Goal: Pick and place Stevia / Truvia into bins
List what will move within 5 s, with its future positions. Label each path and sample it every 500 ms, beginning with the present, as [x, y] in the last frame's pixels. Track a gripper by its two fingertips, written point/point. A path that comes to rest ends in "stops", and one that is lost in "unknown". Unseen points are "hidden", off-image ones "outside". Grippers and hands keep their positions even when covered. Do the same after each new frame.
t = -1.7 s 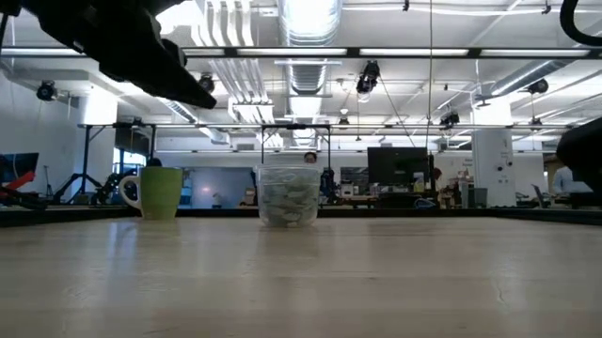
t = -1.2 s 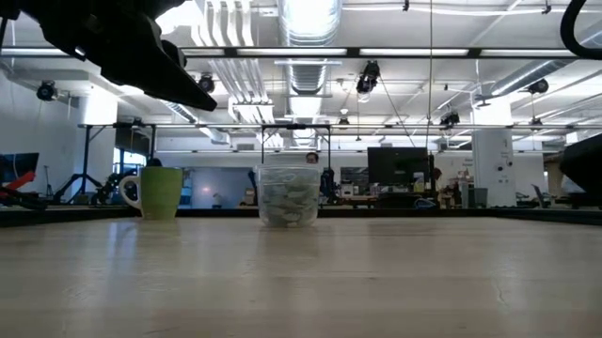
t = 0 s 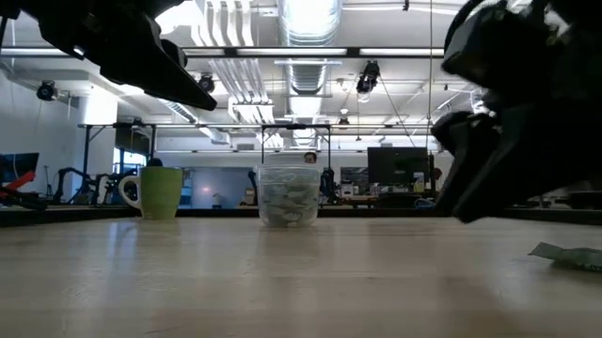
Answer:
green sweetener packet: [578, 257] [578, 257] [578, 257] [578, 257] [562, 264] [503, 254] [380, 221] [377, 201] [404, 253] stops
robot's right gripper: [460, 221]/[443, 217] outside outside outside outside/[594, 248] outside/[523, 319] [341, 245]/[338, 240] [374, 160]/[365, 160] [420, 207]/[405, 203] outside outside

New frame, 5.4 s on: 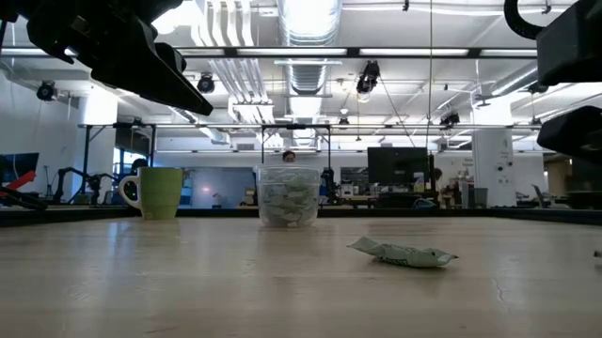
green sweetener packet: [404, 253] [404, 253] [404, 253] [404, 253] [404, 253] [403, 253] [400, 253] [397, 253] [397, 243] [345, 115] [309, 138]
green sweetener packet: [600, 254] [453, 189] [355, 155] [332, 169] [308, 182] [294, 190] hidden hidden hidden [294, 190] [294, 190]
robot's left gripper: [209, 109]/[201, 104] [209, 109]/[201, 104] [207, 111]/[197, 105] [207, 111]/[197, 106] [208, 110]/[197, 105] [301, 117]/[289, 119] [386, 192]/[378, 200] [371, 236]/[362, 247] [359, 247]/[359, 248] [326, 130]/[326, 130] [291, 119]/[291, 119]
robot's right gripper: outside [483, 199]/[483, 199] [332, 144]/[332, 144] [295, 142]/[295, 142] [296, 148]/[298, 147] [372, 107]/[366, 110] [474, 105]/[463, 111] [488, 123]/[478, 128] [487, 124]/[478, 129] [490, 140]/[481, 143] [477, 121]/[468, 125]

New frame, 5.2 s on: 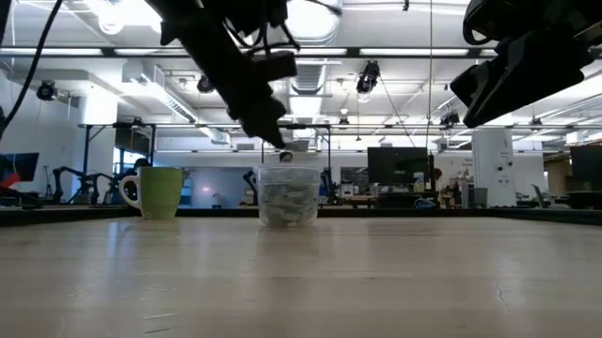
green sweetener packet: [294, 146] [290, 172] [290, 185] stops
robot's left gripper: [281, 140]/[281, 140] [270, 148]/[271, 149] [271, 132]/[275, 140] [265, 78]/[268, 79] [212, 57]/[210, 51] [184, 46]/[179, 37] [161, 44]/[156, 35] [156, 55]/[150, 47] [158, 77]/[152, 70] [158, 102]/[151, 98] [160, 119]/[152, 117]
robot's right gripper: [477, 122]/[468, 125] [475, 120]/[466, 124] [460, 122]/[452, 124] [392, 87]/[390, 89] [408, 47]/[404, 50] [455, 45]/[450, 49] [480, 38]/[474, 43] [502, 40]/[493, 44] [501, 59]/[492, 63] [501, 62]/[492, 66] [501, 64]/[492, 68]

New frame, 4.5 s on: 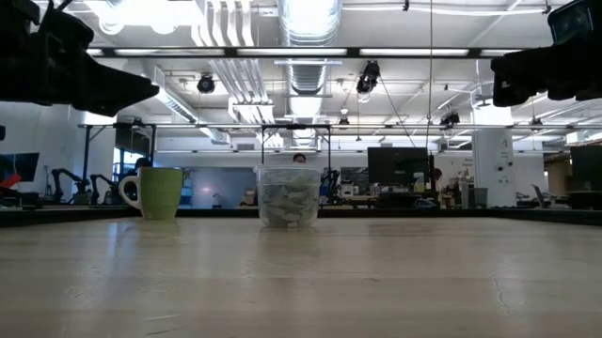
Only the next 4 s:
robot's left gripper: [158, 102]/[151, 98] [160, 119]/[152, 117] [160, 129]/[152, 128] [160, 136]/[152, 136] [159, 141]/[151, 141] stops

